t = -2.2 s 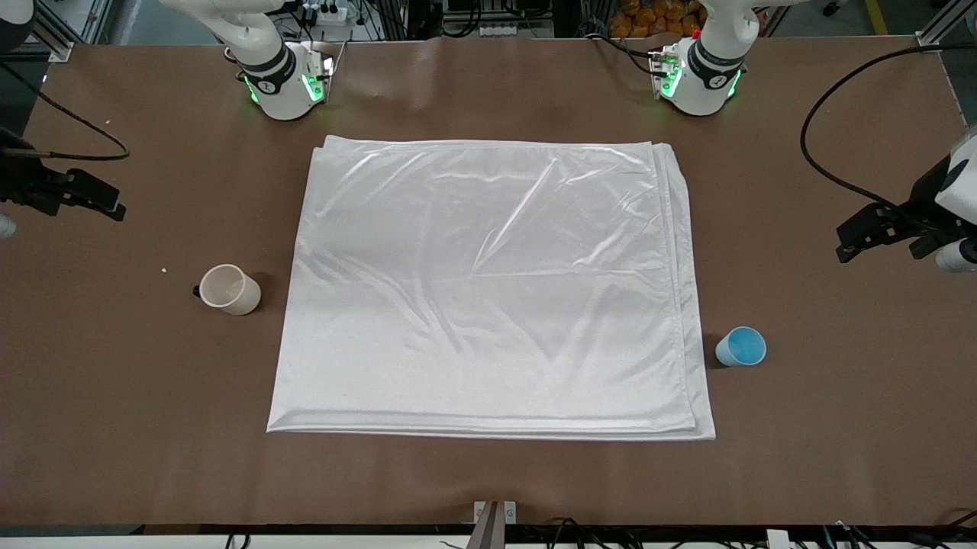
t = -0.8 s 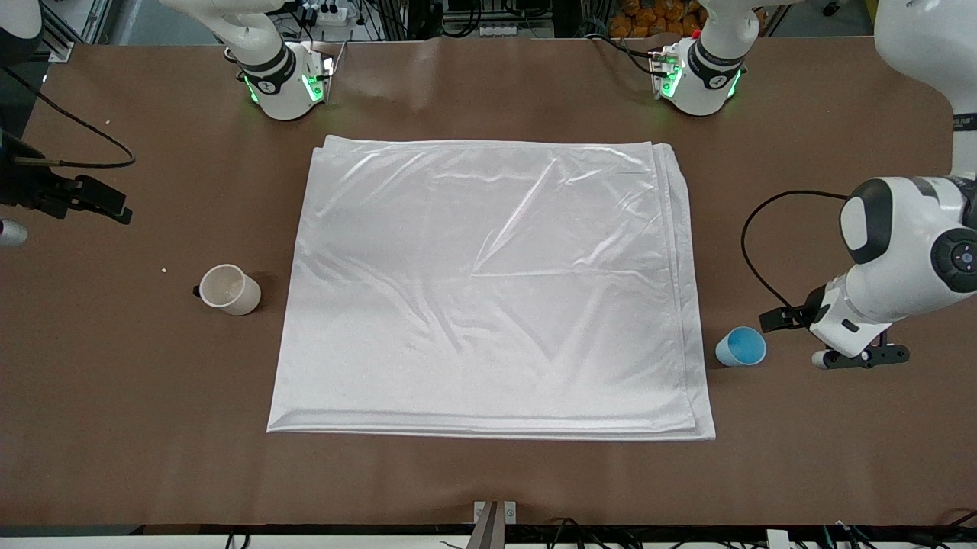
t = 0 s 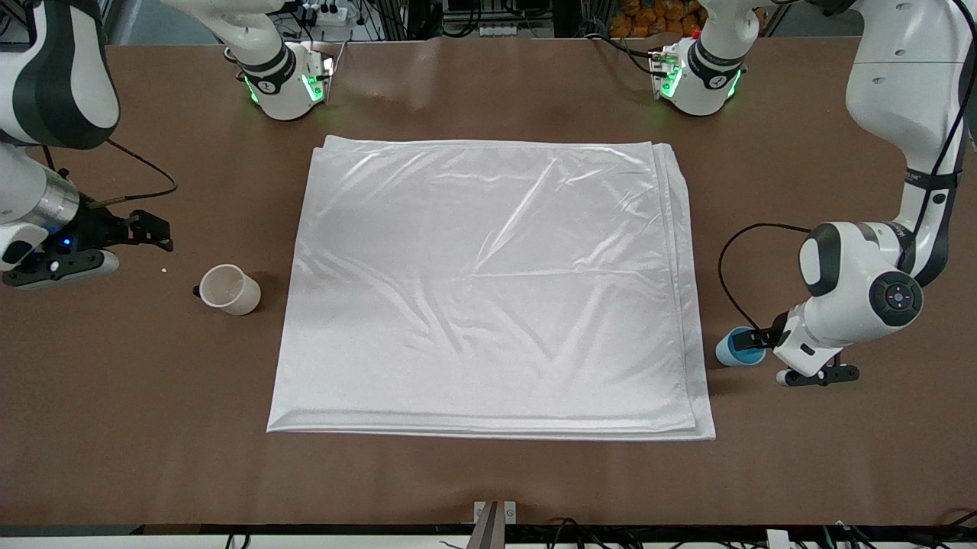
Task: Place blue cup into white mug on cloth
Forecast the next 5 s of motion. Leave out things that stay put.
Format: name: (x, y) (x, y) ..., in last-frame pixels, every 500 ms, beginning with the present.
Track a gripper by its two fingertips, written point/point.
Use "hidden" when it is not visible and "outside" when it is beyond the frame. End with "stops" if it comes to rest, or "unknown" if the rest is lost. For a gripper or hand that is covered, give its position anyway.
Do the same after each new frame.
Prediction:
blue cup: (740, 348) (740, 348) (737, 348) (735, 349) (737, 352) (746, 353) (757, 350) (769, 345) (783, 331) (792, 317) (766, 304)
white mug with black handle: (229, 290) (229, 290) (229, 290) (229, 290) (229, 290) (229, 290) (230, 290) (230, 291) (268, 295) (311, 297) (384, 279)
robot's left gripper: (739, 347)/(780, 342) (732, 350)/(773, 346) (736, 350)/(759, 348) (744, 351)/(746, 351) (748, 354)/(749, 354) (757, 357)/(759, 357) (767, 355)/(769, 355) (783, 348)/(785, 348) (806, 338)/(809, 338) (807, 323)/(809, 323) (781, 312)/(783, 312)
robot's right gripper: (116, 259)/(169, 247) (133, 277)/(177, 251) (149, 296)/(183, 261) (160, 316)/(181, 276) (174, 315)/(184, 276) (182, 312)/(190, 273) (195, 304)/(200, 274) (201, 296)/(203, 288) (209, 318)/(211, 309) (279, 306)/(281, 297) (350, 284)/(352, 275)

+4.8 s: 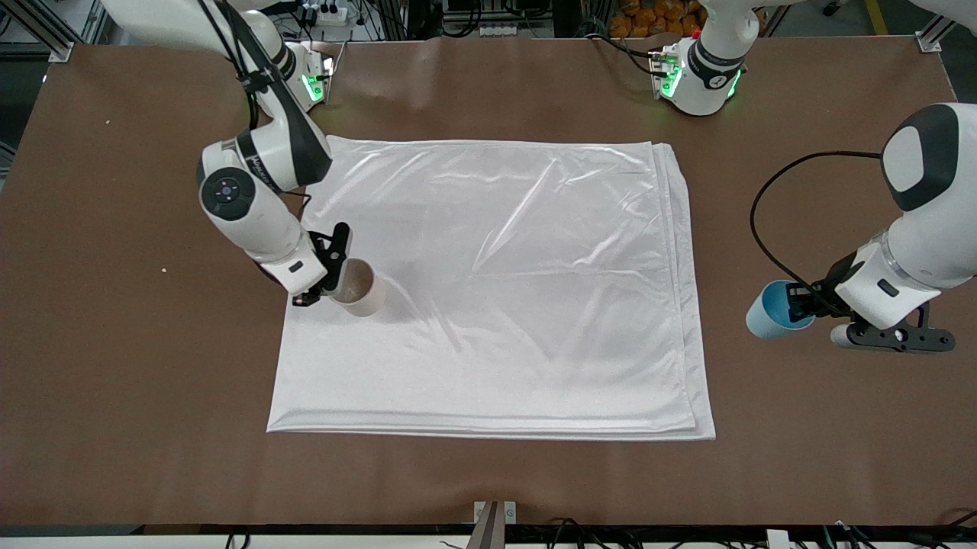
blue cup: (779, 310) (743, 297) (697, 284) (655, 273) (624, 264) (589, 257) (535, 254) (487, 253) (472, 261) (464, 265) (464, 268)
white mug with black handle: (356, 287) (415, 273) (449, 272) (463, 274) stops
robot's left gripper: (793, 317)/(795, 317) (760, 306)/(763, 306) (709, 292)/(712, 293) (677, 283)/(679, 284) (649, 275)/(651, 275) (601, 257)/(604, 256) (539, 250)/(542, 250) (504, 252)/(506, 251) (490, 255)/(492, 255) (479, 259)/(481, 259) (478, 262)/(480, 261)
robot's right gripper: (323, 293)/(325, 284) (385, 274)/(387, 266) (422, 276)/(423, 268) (433, 276)/(433, 268) (432, 291)/(435, 262) (379, 293)/(390, 251) (308, 275)/(331, 231) (213, 252)/(252, 208) (133, 230)/(183, 190) (83, 224)/(143, 193) (92, 228)/(151, 213)

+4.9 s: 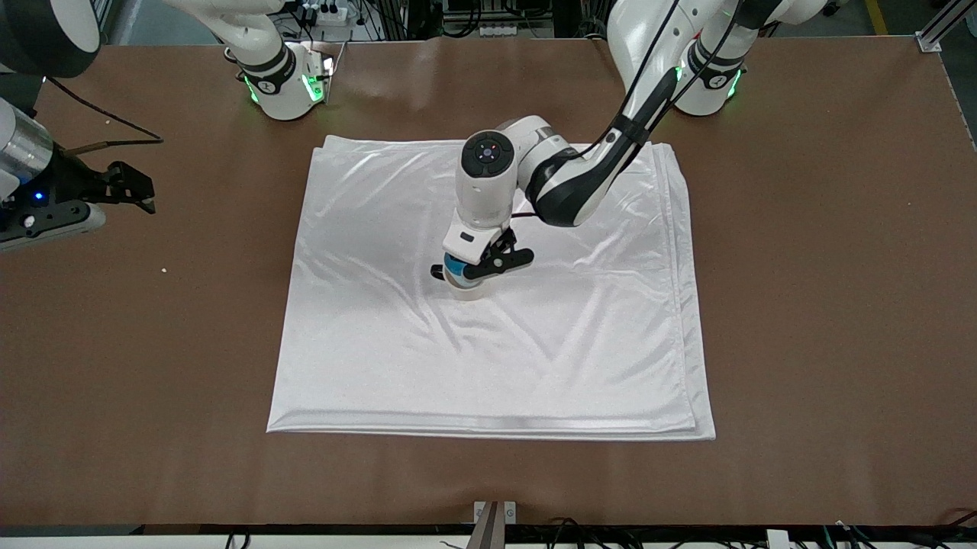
robot's left gripper: (479, 262)/(481, 262) (475, 259)/(478, 258) (463, 266)/(494, 258) (478, 284)/(523, 269) (537, 274)/(586, 256) (637, 285)/(693, 267) (701, 284)/(760, 267) (764, 286)/(827, 275) (825, 269)/(893, 266) (853, 254)/(922, 254) (854, 249)/(921, 249)
robot's right gripper: (88, 226)/(150, 209) (84, 227)/(139, 225) (87, 223)/(142, 226) (89, 223)/(147, 225) (79, 222)/(137, 226) stops

